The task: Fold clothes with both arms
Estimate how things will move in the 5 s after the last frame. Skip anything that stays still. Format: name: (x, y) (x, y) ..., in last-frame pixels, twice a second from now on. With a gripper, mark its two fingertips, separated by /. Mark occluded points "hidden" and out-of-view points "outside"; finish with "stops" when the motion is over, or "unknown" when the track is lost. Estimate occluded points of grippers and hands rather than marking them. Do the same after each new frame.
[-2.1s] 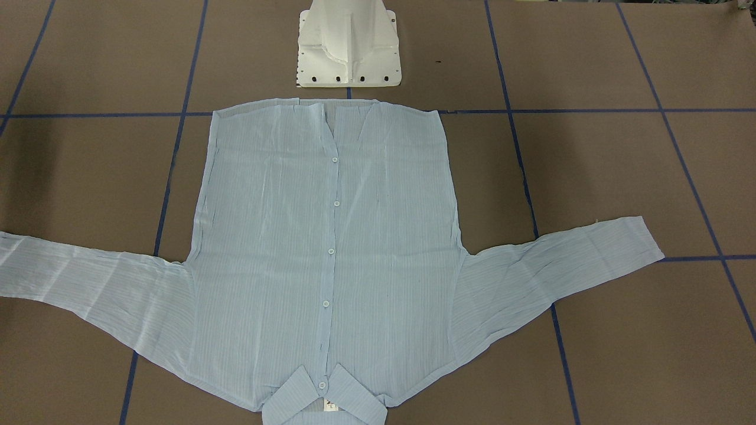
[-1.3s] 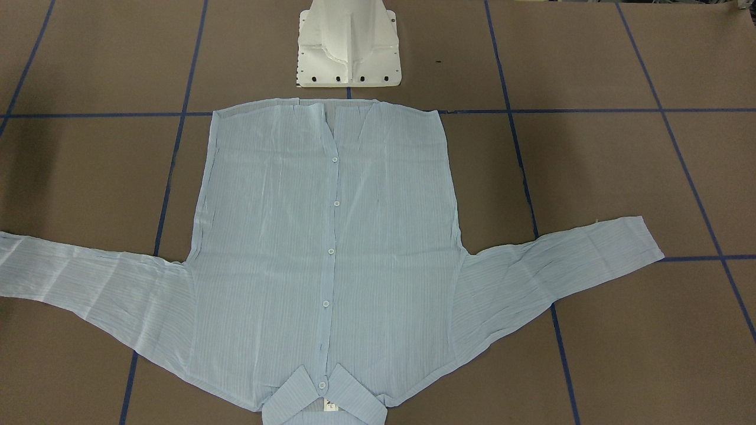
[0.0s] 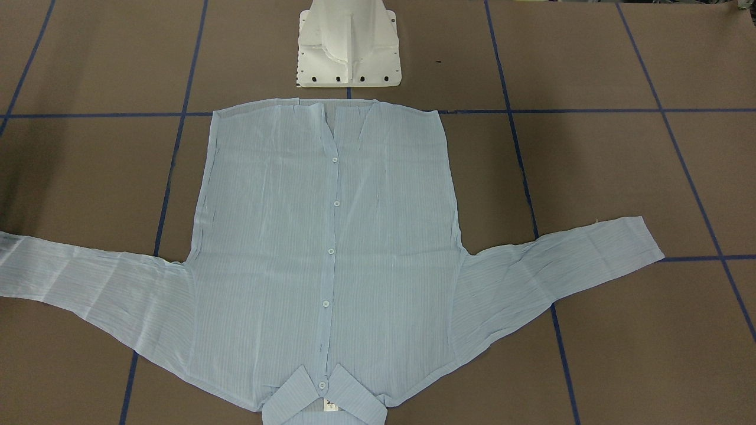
light blue button-up shirt: (328, 262) (328, 262) (328, 262) (328, 262) (330, 262) (332, 262) (335, 262) (340, 262) (344, 262) stops
robot's left gripper: outside outside outside outside outside outside outside outside outside outside/(755, 164) (747, 205)/(702, 189)
robot's right gripper: outside outside outside outside outside outside (132, 260)/(131, 260) (282, 272)/(281, 272) (375, 277)/(375, 277) (409, 276)/(408, 275) (431, 269)/(409, 262)

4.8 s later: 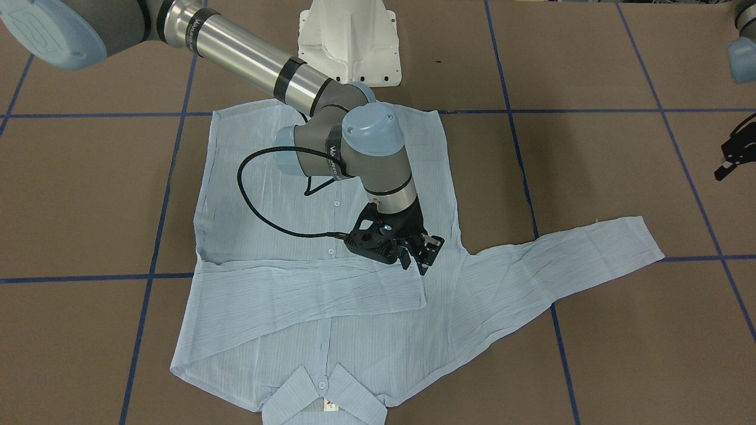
robot's left gripper: outside/(720, 178) (707, 224)/(667, 214) (683, 244)/(645, 238) (673, 253)/(637, 246) (667, 257)/(634, 251) (665, 256)/(636, 252) (664, 255)/(637, 251) (659, 254)/(641, 252) (648, 253)/(648, 253) (647, 253)/(646, 253) (664, 235)/(641, 234)
robot's right gripper: (423, 272)/(409, 267) (442, 263)/(404, 251) (420, 253)/(381, 242) (372, 241)/(336, 231) (334, 235)/(301, 224) (329, 234)/(295, 224) (329, 234)/(296, 224) (329, 234)/(295, 224) stops

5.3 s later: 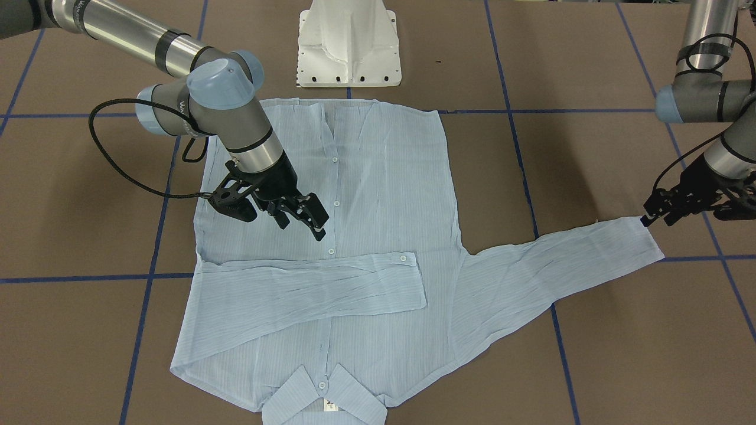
light blue button-up shirt: (347, 261) (347, 261) (347, 261) (347, 261) (346, 261) (345, 261) (342, 261) (334, 261) (327, 261) stops
robot's left gripper: (665, 224)/(643, 224) (661, 220)/(641, 224) (647, 219)/(629, 223) (640, 218)/(624, 222) (640, 218)/(626, 221) (627, 217)/(627, 217) (568, 233)/(568, 233) (392, 243)/(392, 243) (271, 231)/(270, 231) (241, 225)/(239, 225) (248, 193)/(205, 198)
robot's right gripper: (321, 237)/(288, 226) (317, 238)/(284, 227) (314, 239)/(282, 228) (313, 240)/(281, 229) (315, 239)/(282, 229) (317, 238)/(285, 227) (289, 233)/(255, 224) (210, 249)/(176, 238) (156, 254)/(121, 243) (148, 253)/(113, 241) (185, 222)/(153, 211)

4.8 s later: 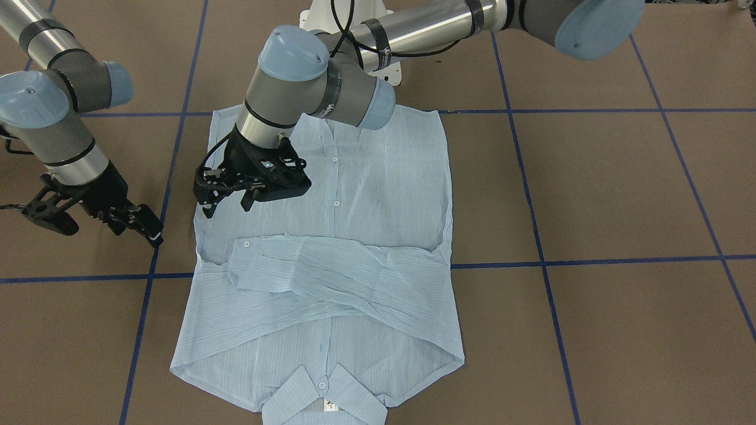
robot's left gripper: (243, 208)/(210, 213) (299, 171)/(255, 169) (346, 169)/(304, 163) (350, 171)/(308, 165) (355, 173)/(313, 168) (357, 175)/(316, 171) (376, 178)/(340, 176) (424, 143)/(394, 143) (444, 122)/(416, 126) (439, 110)/(415, 115) (430, 114)/(428, 115)
robot's right gripper: (162, 242)/(127, 230) (221, 170)/(193, 158) (236, 129)/(213, 117) (226, 124)/(205, 113) (222, 120)/(215, 116) (224, 117)/(217, 113) (222, 114)/(222, 114) (226, 107)/(226, 107) stops

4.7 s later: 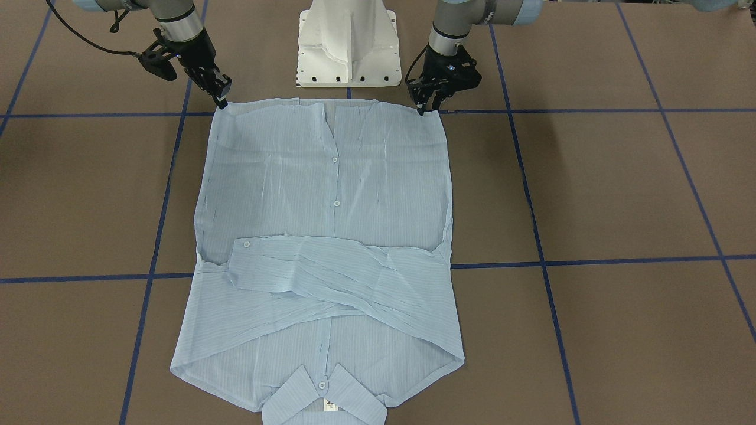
light blue button-up shirt: (323, 260) (323, 252) (323, 244) (323, 236) (323, 230) (323, 232) (325, 267) (325, 272) (326, 277) stops
robot's left gripper: (434, 111)/(419, 115) (431, 115)/(431, 115) (430, 105)/(430, 105) (419, 56)/(419, 56) (418, 49)/(418, 49) (432, 110)/(432, 110) (456, 191)/(456, 191) (461, 266)/(461, 266) (463, 295)/(463, 295) (466, 302)/(465, 303) (478, 309)/(474, 311)
robot's right gripper: (225, 107)/(225, 107) (226, 108)/(226, 108) (225, 99)/(225, 99) (210, 69)/(210, 69) (199, 58)/(199, 58) (189, 119)/(189, 119) (184, 193)/(184, 193) (180, 272)/(180, 272) (185, 314)/(185, 314) (189, 324)/(189, 324) (195, 328)/(190, 323)

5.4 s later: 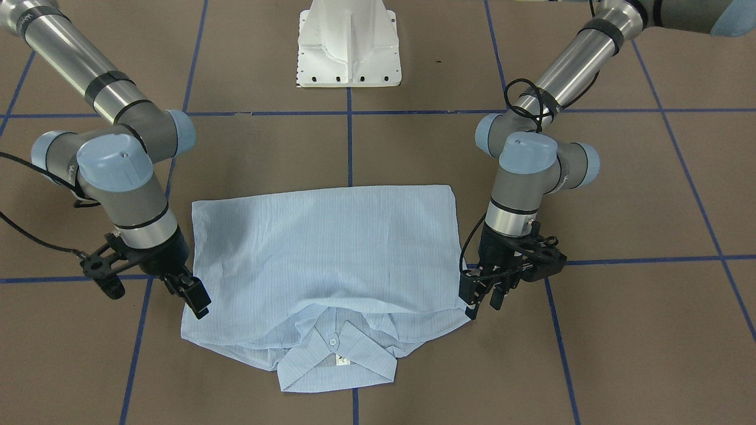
light blue button-up shirt: (325, 281) (325, 281) (325, 281) (325, 281) (324, 277) (320, 265) (313, 245) (299, 207) (286, 170) stops
robot's left gripper: (493, 308)/(471, 316) (495, 309)/(472, 317) (496, 309)/(473, 317) (497, 309)/(474, 317) (498, 309)/(475, 316) (499, 308)/(476, 316) (488, 298)/(464, 304) (456, 214)/(435, 215) (417, 157)/(398, 160) (406, 156)/(386, 161) (401, 162)/(384, 166)
robot's right gripper: (203, 316)/(181, 295) (212, 253)/(190, 233) (214, 216)/(192, 198) (213, 217)/(193, 199) (211, 216)/(199, 206) (204, 204)/(204, 204) (221, 132)/(220, 132) (239, 44)/(238, 44) (246, 48)/(221, 39) (238, 74)/(211, 62) (237, 80)/(210, 67)

